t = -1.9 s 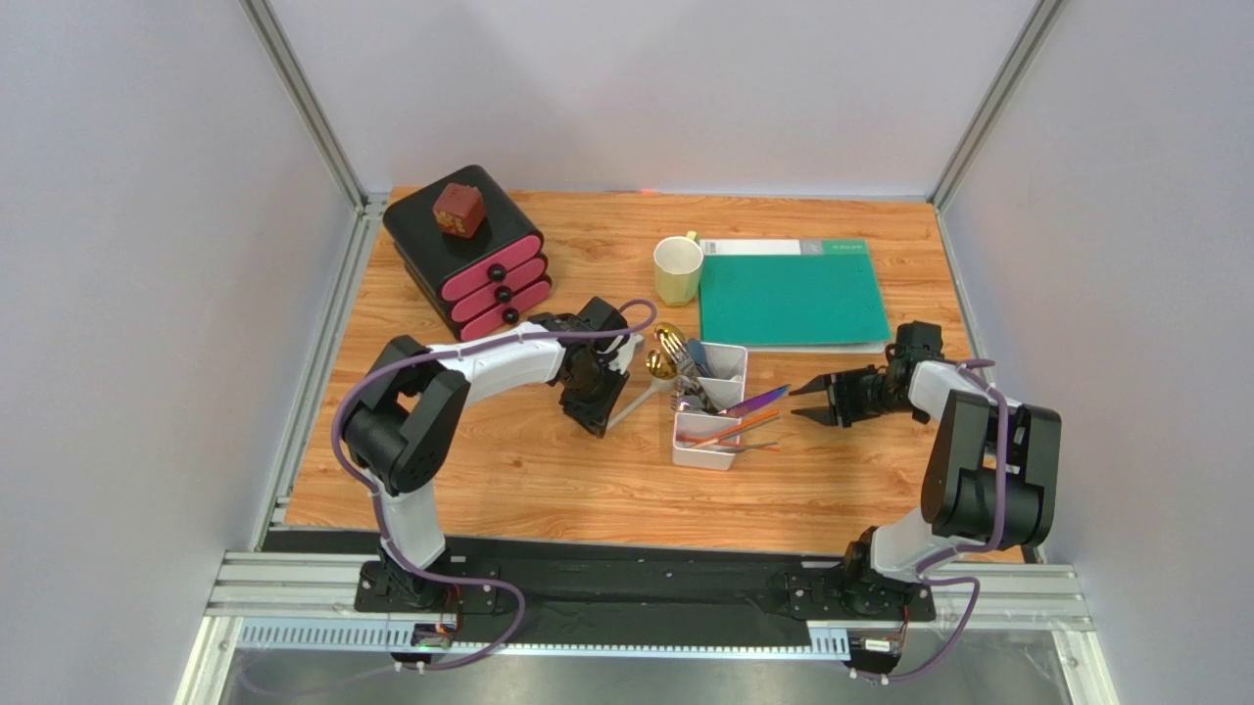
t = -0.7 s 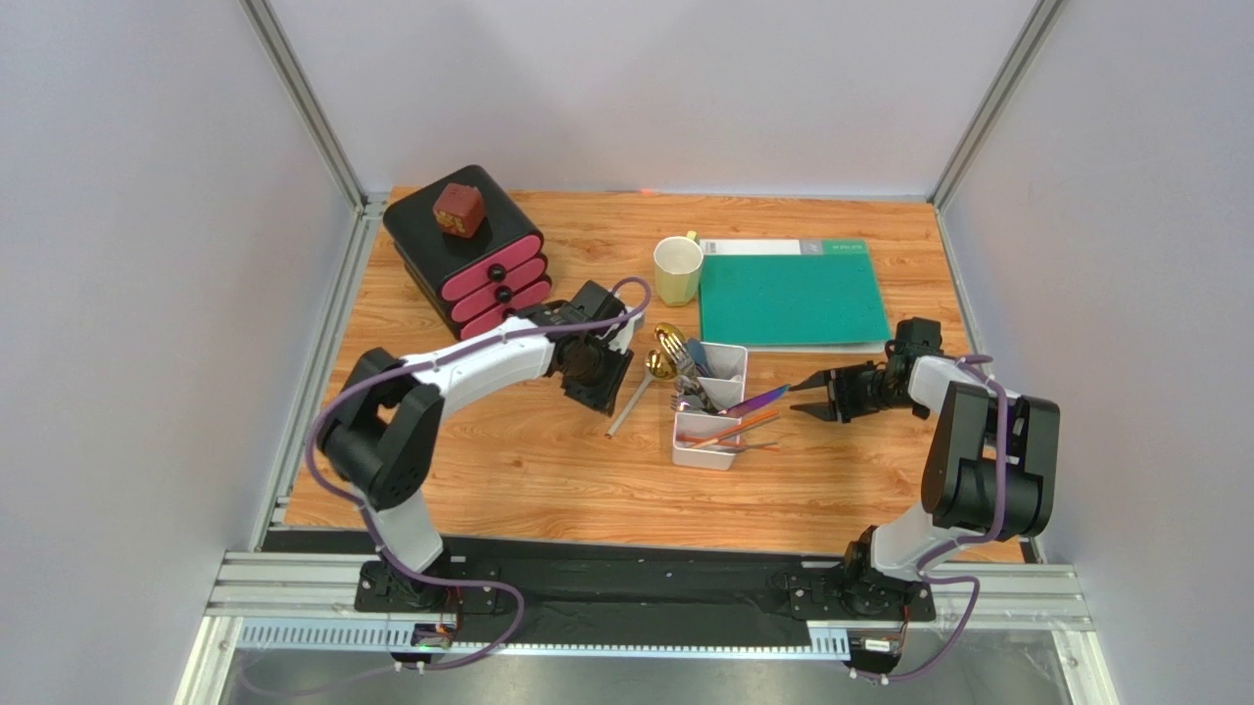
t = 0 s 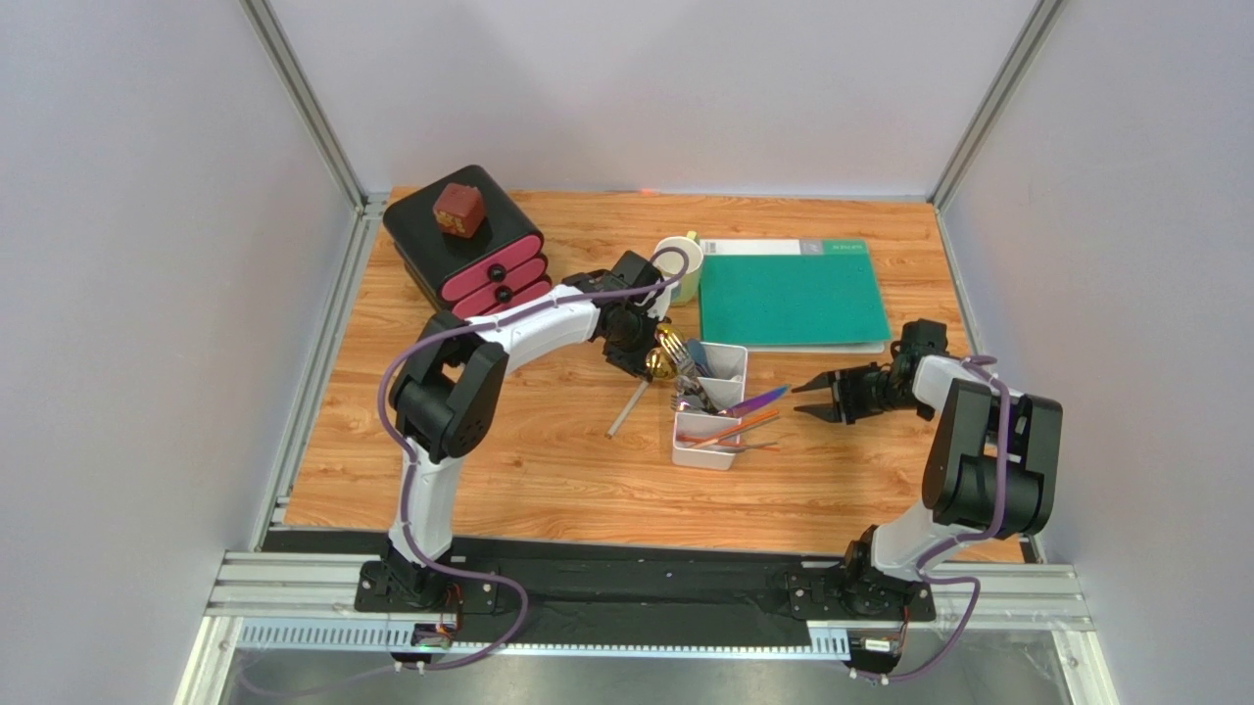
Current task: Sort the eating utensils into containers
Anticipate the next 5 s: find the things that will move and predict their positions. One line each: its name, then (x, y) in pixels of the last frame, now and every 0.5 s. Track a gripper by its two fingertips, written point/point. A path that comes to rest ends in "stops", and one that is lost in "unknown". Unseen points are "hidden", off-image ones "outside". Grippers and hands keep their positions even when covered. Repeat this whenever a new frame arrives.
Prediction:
beige long-handled spoon: (635, 400) (635, 400) (633, 403) (619, 422) (612, 427) (607, 429) (606, 428) (604, 427) (604, 427) (600, 429) (589, 422)
robot's left gripper: (640, 375)/(652, 380) (642, 376)/(654, 381) (647, 387)/(647, 388) (635, 400)/(635, 400) (603, 412)/(603, 412) (608, 408)/(617, 411) (611, 390)/(639, 399) (612, 397)/(636, 405) (613, 396)/(632, 403) stops

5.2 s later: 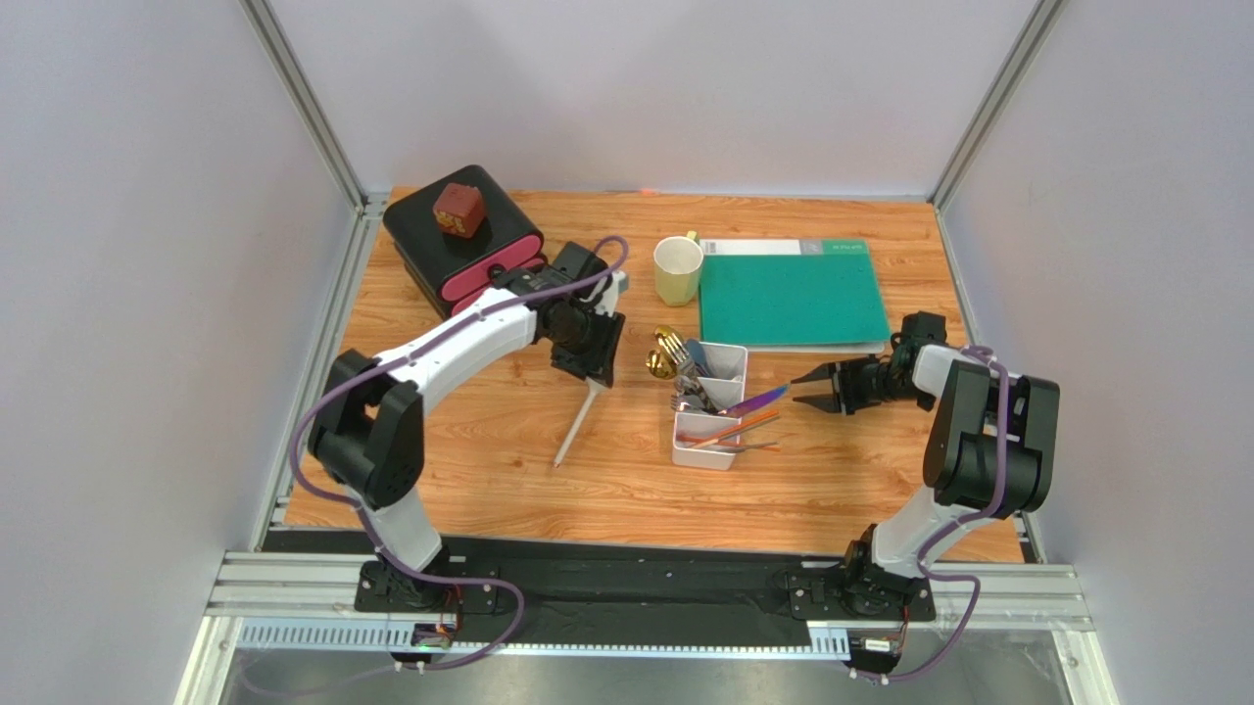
beige long-handled spoon: (582, 415) (594, 351) (669, 306) (704, 298) (720, 314) (720, 325) (748, 332) (804, 373) stops
robot's left gripper: (590, 378)/(610, 383) (585, 317)/(606, 319) (649, 263)/(669, 265) (692, 268)/(711, 272) (713, 274)/(732, 279) (708, 295)/(728, 302) (711, 320)/(711, 320) (695, 324)/(703, 328) (696, 271)/(708, 277) (580, 243)/(596, 246) (571, 263)/(590, 267)

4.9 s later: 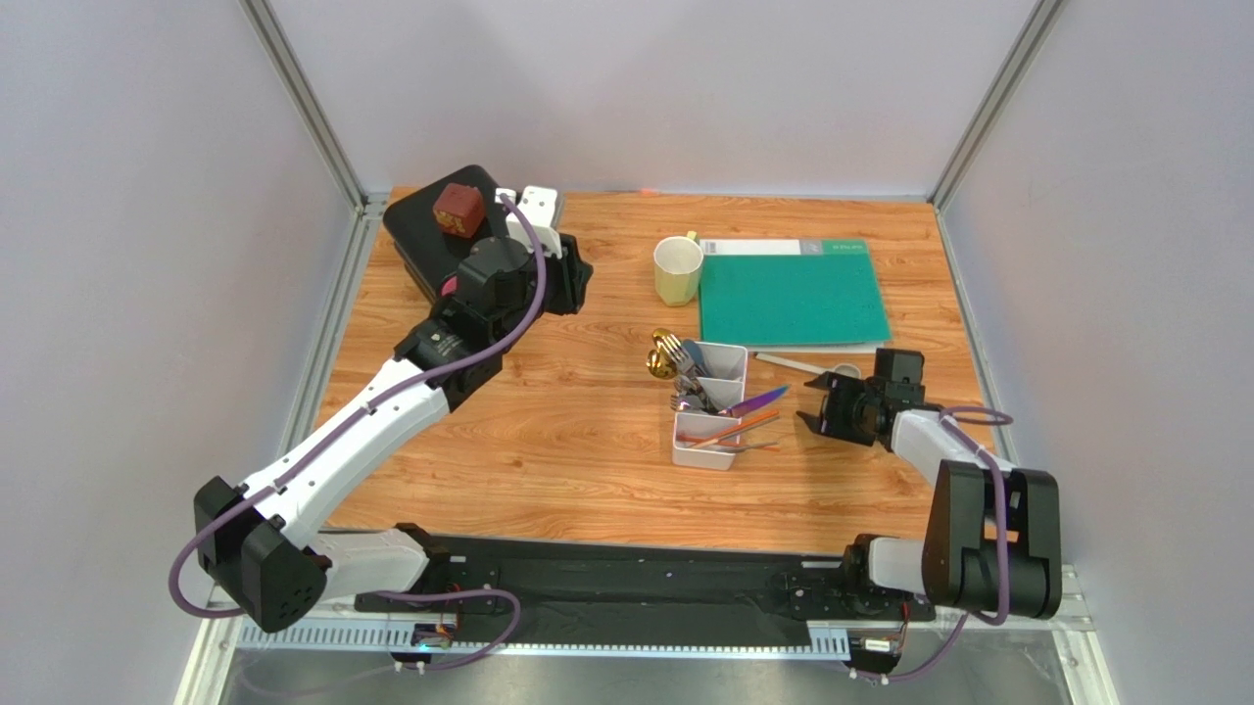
beige long-handled spoon: (807, 366) (807, 365) (807, 363) (807, 362) (812, 367) (818, 362) (822, 369) (827, 351) (795, 274) (747, 309) (727, 331)
robot's left gripper: (572, 262)/(591, 266) (567, 271)/(587, 275) (565, 272)/(584, 275) (551, 271)/(570, 274) (545, 272)/(564, 275) (544, 274)/(563, 277) (546, 275)/(564, 278) (551, 277)/(570, 281) (556, 285)/(572, 289) (560, 293)/(572, 296) (559, 296)/(571, 299)
robot's right gripper: (807, 385)/(801, 411) (803, 345)/(798, 373) (791, 349)/(789, 367) (788, 360)/(788, 377) (798, 363)/(798, 381) (801, 359)/(801, 364) (802, 372)/(802, 372) (812, 372)/(813, 372) (796, 269)/(797, 269) (740, 332)/(740, 332) (722, 339)/(722, 339)

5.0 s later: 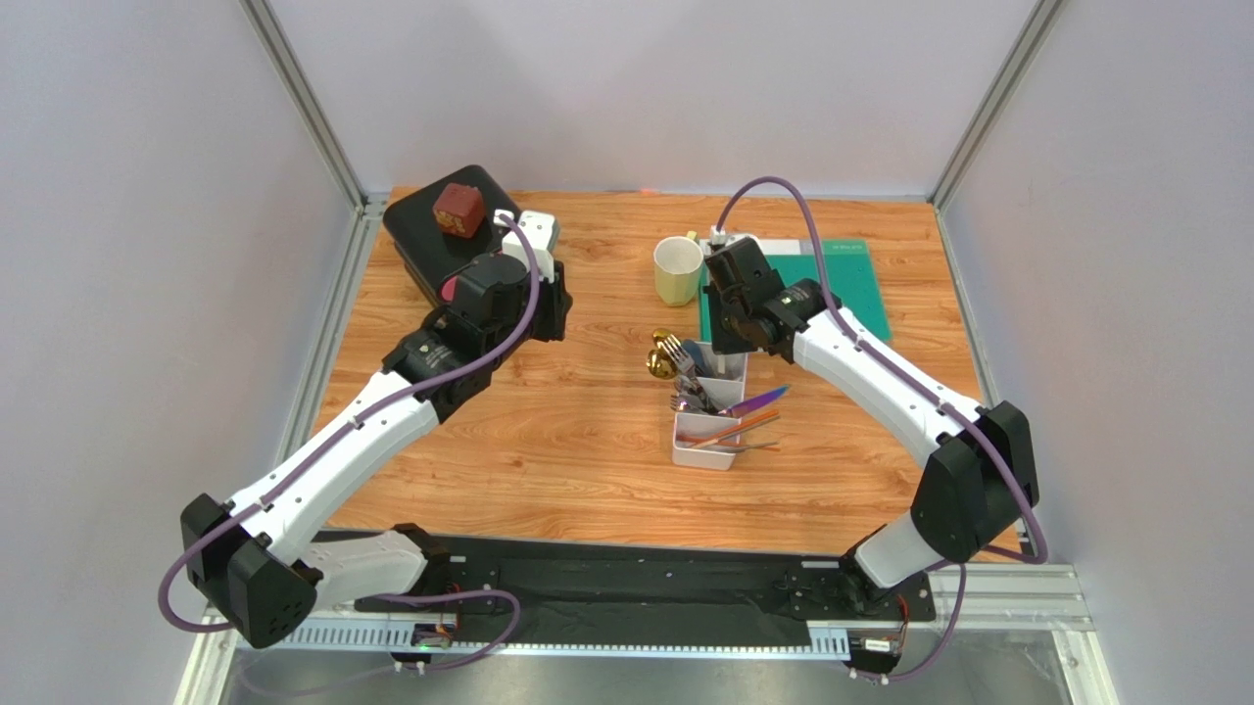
beige long-handled spoon: (725, 333) (723, 338) (726, 342) (730, 343) (732, 341) (733, 341) (733, 341) (735, 343) (728, 377) (720, 377) (714, 381)
robot's left gripper: (559, 296)/(571, 298) (557, 296)/(569, 298) (559, 301)/(571, 303) (560, 307)/(572, 309) (567, 322)/(584, 324) (612, 380)/(612, 380) (655, 411)/(655, 411) (671, 413)/(671, 413) (676, 411)/(676, 411) (669, 406)/(669, 406) (661, 400)/(661, 400)
robot's right gripper: (722, 342)/(722, 342) (714, 351)/(715, 350) (709, 364)/(719, 362) (710, 376)/(728, 372) (785, 330)/(798, 332) (820, 411)/(820, 411) (772, 420)/(772, 420) (741, 410)/(741, 410) (733, 408)/(733, 408) (704, 372)/(704, 372) (685, 352)/(685, 352)

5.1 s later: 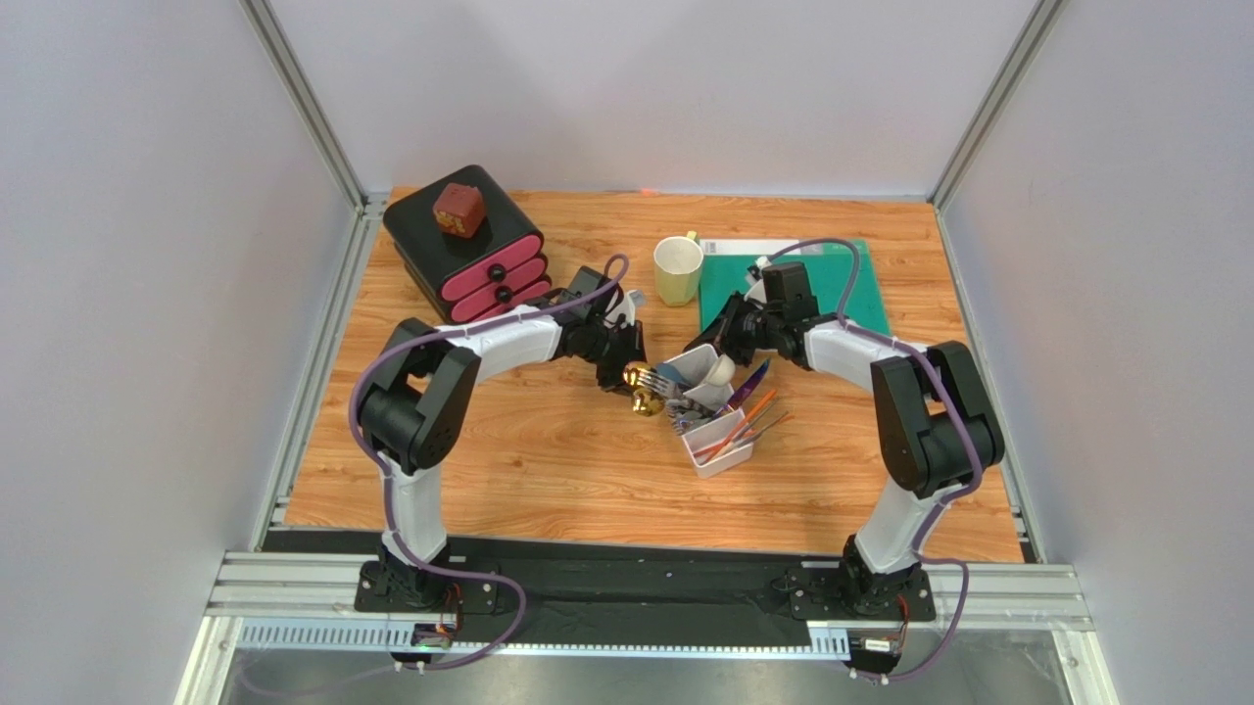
beige long-handled spoon: (713, 382) (722, 387) (729, 386) (731, 385) (738, 384) (730, 386) (727, 386) (727, 392) (739, 396) stops
robot's left gripper: (661, 399)/(661, 399) (680, 355)/(680, 355) (662, 347)/(664, 346) (641, 381)/(641, 381) (681, 413)/(681, 413) (678, 415)/(678, 415) (674, 404)/(674, 404) (695, 363)/(695, 363) (677, 343)/(679, 343) (636, 325)/(642, 323) (627, 337)/(632, 336)
robot's right gripper: (685, 352)/(685, 352) (680, 362)/(680, 362) (706, 341)/(708, 343) (737, 377)/(737, 377) (740, 403)/(740, 403) (738, 399)/(738, 399) (733, 385)/(733, 385) (707, 367)/(707, 367) (729, 370)/(729, 370) (784, 403)/(788, 407) (790, 473)/(790, 473)

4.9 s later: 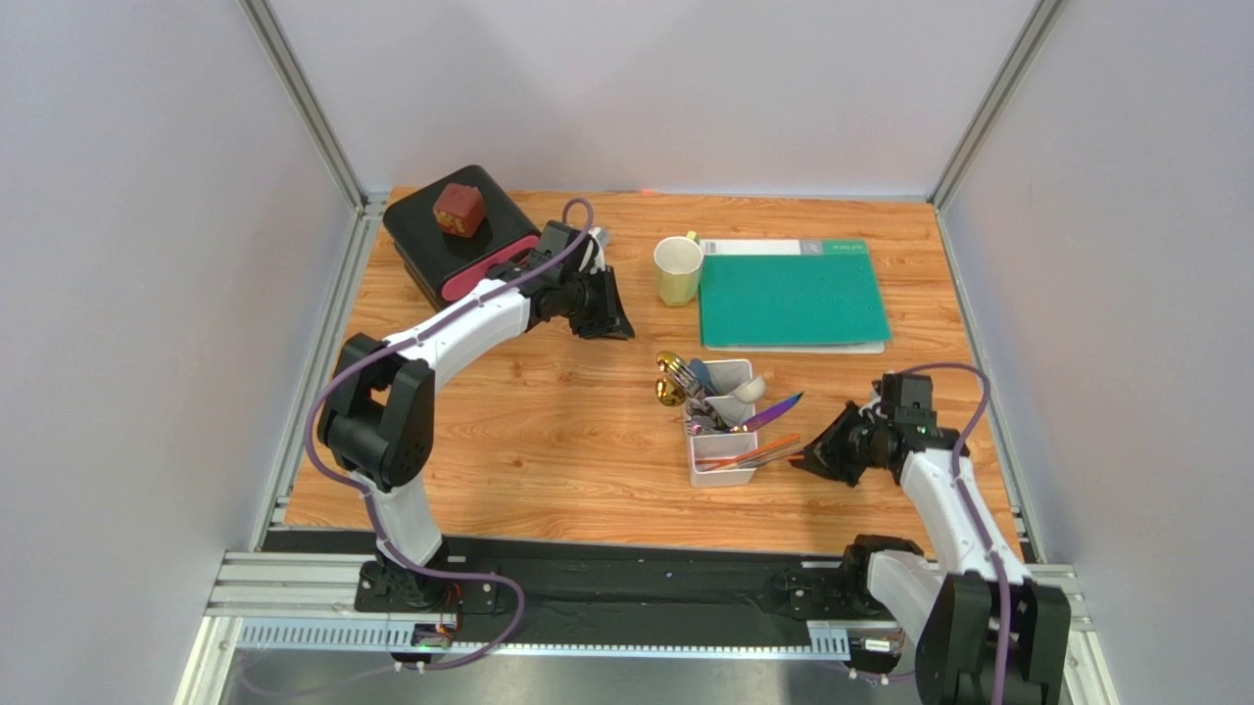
beige long-handled spoon: (739, 396) (739, 396) (739, 396) (739, 396) (738, 395) (733, 390) (723, 384) (714, 377) stops
white divided caddy with cutlery: (723, 423) (723, 423) (723, 423) (723, 423) (722, 422) (718, 418) (712, 412) (707, 407) stops
robot's left gripper: (628, 335)/(633, 334) (629, 345)/(633, 344) (635, 344)/(639, 343) (637, 338)/(640, 337) (637, 339)/(640, 339) (629, 348)/(631, 347) (613, 337)/(615, 336) (602, 333)/(605, 333) stops
robot's right gripper: (792, 460)/(792, 460) (782, 490)/(782, 490) (766, 500)/(766, 500) (752, 492)/(752, 492) (748, 482)/(748, 482) (744, 476)/(744, 476) (739, 466)/(739, 466) (736, 456)/(736, 456) (735, 450)/(735, 450) (720, 444)/(720, 444) (721, 456)/(721, 456)

